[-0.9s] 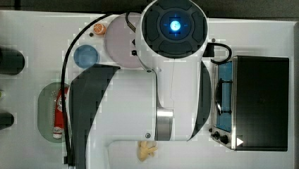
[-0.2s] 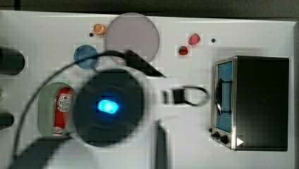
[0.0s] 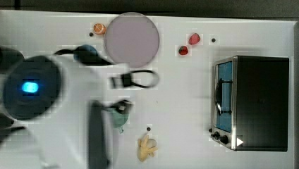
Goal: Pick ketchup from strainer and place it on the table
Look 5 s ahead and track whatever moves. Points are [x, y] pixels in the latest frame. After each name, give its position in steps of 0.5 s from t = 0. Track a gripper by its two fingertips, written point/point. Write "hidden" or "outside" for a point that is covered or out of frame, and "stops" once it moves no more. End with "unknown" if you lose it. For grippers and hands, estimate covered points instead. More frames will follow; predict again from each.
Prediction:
red ketchup bottle: hidden [63, 111] [63, 111] [63, 111] [63, 111] [60, 110] [60, 109] [56, 94] hidden hidden [161, 103]
gripper: [118, 102]/[90, 87] [71, 107]/[45, 102] [48, 109]/[22, 108] [57, 110]/[34, 109] [69, 111]/[48, 110] [67, 108]/[52, 107] [68, 112]/[54, 112] [59, 102]/[41, 98] [102, 77]/[85, 71] [165, 86]/[152, 76] [174, 100]/[162, 91]

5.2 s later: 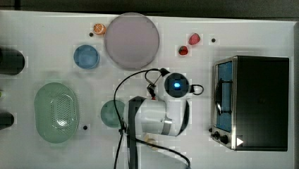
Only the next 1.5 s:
gripper: [168, 102]/[155, 93] [163, 105]/[146, 95] [171, 90]/[151, 77] [185, 85]/[160, 60]

